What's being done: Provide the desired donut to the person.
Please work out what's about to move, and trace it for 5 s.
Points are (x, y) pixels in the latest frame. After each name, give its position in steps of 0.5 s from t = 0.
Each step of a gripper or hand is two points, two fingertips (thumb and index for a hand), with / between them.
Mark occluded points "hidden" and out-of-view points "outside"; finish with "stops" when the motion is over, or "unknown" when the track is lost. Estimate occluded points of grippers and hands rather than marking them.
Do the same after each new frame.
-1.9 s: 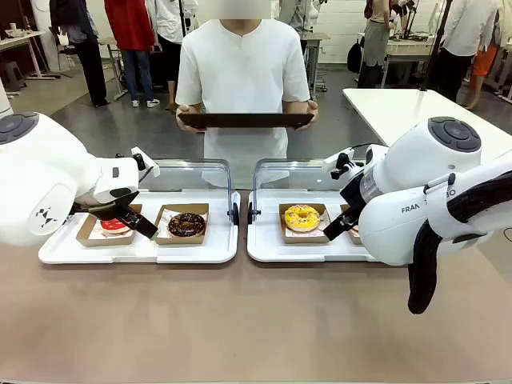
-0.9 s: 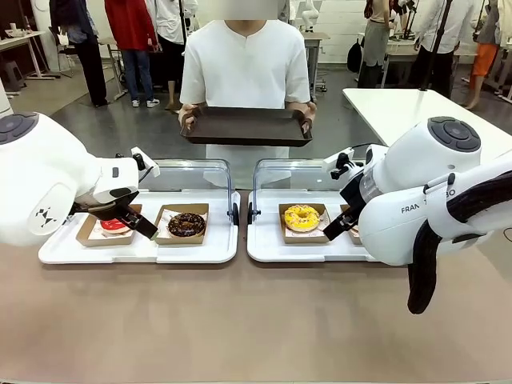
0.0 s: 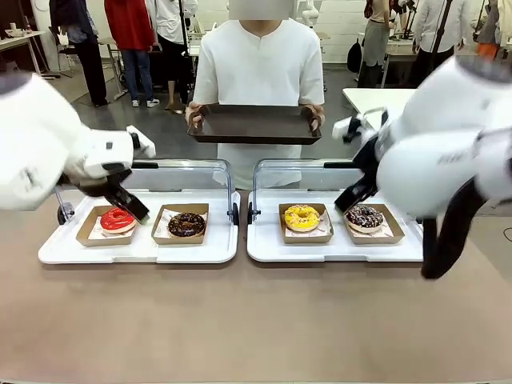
hand on the left: (201, 106)/(197, 123) (202, 106)/(198, 123) (200, 106)/(196, 123) (198, 106)/(195, 123) (196, 106)/(194, 123) (196, 105)/(195, 123) (197, 105)/(195, 122) (195, 99)/(192, 114) (186, 77)/(177, 77) (177, 54)/(162, 40) (178, 69)/(164, 62)
robot's left gripper: (146, 223)/(120, 205) (119, 160)/(90, 142) (116, 149)/(85, 132) (118, 154)/(92, 140) (40, 116)/(62, 114) outside/(12, 117) outside outside stops
robot's right gripper: (366, 197)/(338, 214) (403, 143)/(369, 157) (401, 137)/(365, 151) (402, 141)/(371, 155) (439, 136)/(448, 147) (495, 139)/outside outside outside stops

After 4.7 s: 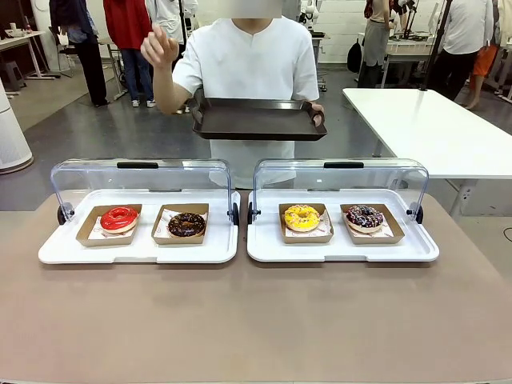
hand on the left: (174, 45)/(156, 26) (181, 85)/(170, 87) (189, 125)/(184, 149) (188, 132)/(185, 160) (184, 132)/(183, 159) (182, 131)/(181, 158) (185, 132)/(183, 158) (188, 132)/(185, 158) (191, 132)/(187, 158) stops
hand on the right: (313, 106)/(317, 122) (313, 104)/(316, 120) (313, 101)/(316, 117) (310, 100)/(314, 117) (306, 99)/(310, 116) (304, 99)/(309, 116) (308, 100)/(312, 117) (311, 101)/(316, 118) stops
robot's left gripper: outside outside outside outside outside outside/(11, 105) (31, 151)/(61, 123) (93, 210)/(116, 179) (119, 230)/(137, 202) stops

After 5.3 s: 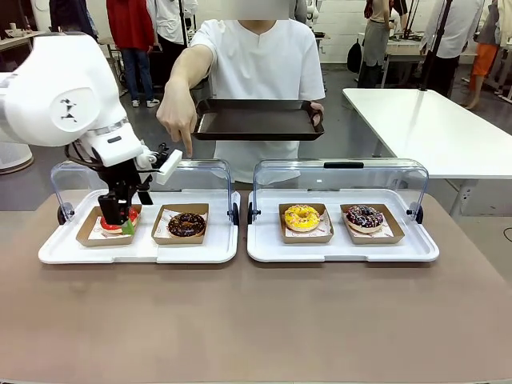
chocolate donut in a cardboard box: (182, 223) (182, 223) (182, 223) (182, 223) (182, 223) (182, 223) (182, 223) (182, 224) (173, 214) (143, 179) (134, 152)
hand on the left: (193, 130)/(190, 157) (193, 134)/(190, 159) (194, 134)/(191, 159) (194, 134)/(191, 159) (195, 134)/(192, 159) (196, 133)/(193, 158) (196, 132)/(192, 158) (196, 132)/(192, 158) (198, 125)/(196, 148) (196, 99)/(192, 113) (198, 101)/(192, 113)
robot's left gripper: (131, 234)/(149, 207) (148, 244)/(160, 221) (154, 251)/(165, 228) (151, 251)/(162, 228) (154, 252)/(164, 230) (157, 252)/(163, 238) (159, 250)/(163, 240) (161, 245)/(161, 244) (155, 234)/(155, 234) (103, 195)/(104, 194) (98, 155)/(98, 155)

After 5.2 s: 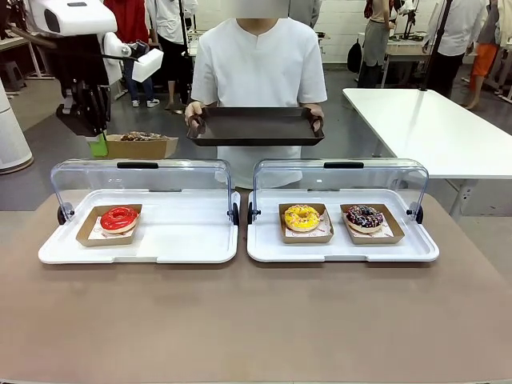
chocolate donut in a cardboard box: (137, 146) (137, 146) (137, 146) (137, 146) (143, 124) (163, 117) (187, 113) (206, 112) (207, 118) (207, 125) (205, 130)
dark serving tray with handles: (255, 126) (252, 130) (249, 133) (246, 137) (241, 138) stops
hand on the left: (201, 111)/(196, 124) (194, 114)/(188, 127) (186, 118)/(179, 130) (179, 121)/(171, 134) (175, 119)/(168, 136) (173, 121)/(166, 137) stops
hand on the right: (311, 111)/(316, 128) (311, 114)/(316, 131) (312, 116)/(317, 135) (312, 118)/(317, 138) (310, 119)/(315, 139) stops
robot's left gripper: (102, 154)/(102, 154) (102, 154)/(102, 154) (102, 154)/(102, 154) (102, 154)/(102, 154) (105, 144)/(105, 144) (138, 96)/(138, 95) (179, 101)/(179, 100) (181, 120)/(182, 119) (182, 125)/(183, 125) (184, 134)/(184, 133) (180, 139)/(182, 135)

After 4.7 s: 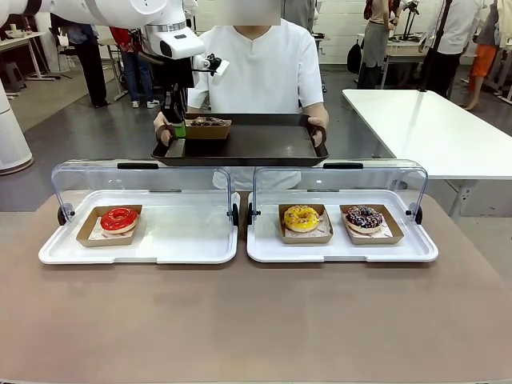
chocolate donut in a cardboard box: (206, 128) (204, 132) (202, 137) (201, 137) (199, 136) (198, 136) (197, 136) (200, 129) (208, 128) (216, 128) (216, 131)
dark serving tray with handles: (241, 140) (241, 140) (241, 142) (240, 142) (239, 141) (238, 140) (237, 139) (239, 133) (243, 131) (249, 131) (247, 133)
hand on the left: (171, 124)/(166, 141) (171, 124)/(166, 141) (170, 126)/(166, 142) (170, 126)/(165, 142) (170, 125)/(164, 142) (169, 124)/(163, 141) (167, 124)/(162, 140) (171, 118)/(167, 134) (180, 117)/(176, 132) (190, 119)/(187, 133) (191, 122)/(188, 136)
hand on the right: (309, 120)/(317, 141) (308, 121)/(317, 142) (308, 122)/(317, 143) (307, 122)/(316, 143) (306, 120)/(315, 141) (304, 119)/(313, 140) (303, 117)/(312, 139) (302, 114)/(311, 133) (301, 115)/(310, 132) (301, 119)/(309, 133) (298, 120)/(306, 134)
robot's left gripper: (182, 136)/(182, 135) (179, 140)/(182, 133) (178, 142)/(184, 133) (176, 142)/(186, 126) (176, 142)/(186, 126) (139, 144)/(156, 124) (99, 174)/(120, 148) (100, 174)/(121, 148) (100, 173)/(121, 147) (54, 162)/(73, 146) outside/(24, 154)

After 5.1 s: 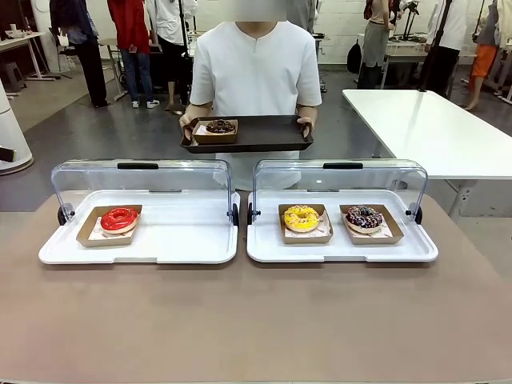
chocolate donut in a cardboard box: (216, 131) (214, 130) (214, 129) (212, 128) (208, 127) (204, 127) (200, 126) (197, 126) (193, 128) stops
dark serving tray with handles: (246, 134) (246, 132) (245, 132) (243, 132) (239, 131) (234, 131) (230, 130) (226, 128) (223, 130) stops
hand on the left: (190, 122)/(188, 137) (193, 119)/(187, 134) (192, 119)/(186, 134) (191, 118)/(185, 133) (188, 117)/(182, 133) (186, 117)/(179, 132) (182, 116)/(175, 132) (178, 116)/(172, 132) (174, 117)/(168, 133) (170, 119)/(163, 135) (171, 119)/(164, 135)
hand on the right: (298, 120)/(306, 134) (297, 119)/(304, 134) (302, 120)/(306, 136) (310, 121)/(313, 138) (334, 125)/(339, 141) (357, 129)/(365, 145) (376, 133)/(385, 149) (374, 134)/(379, 155) (371, 131)/(377, 155) (368, 129)/(375, 154) (367, 129)/(374, 154)
robot's left gripper: outside/(16, 157) outside/(0, 152) stops
robot's right gripper: outside outside outside outside outside outside outside outside (503, 163)/outside (467, 181)/(510, 192) (450, 188)/(481, 211)

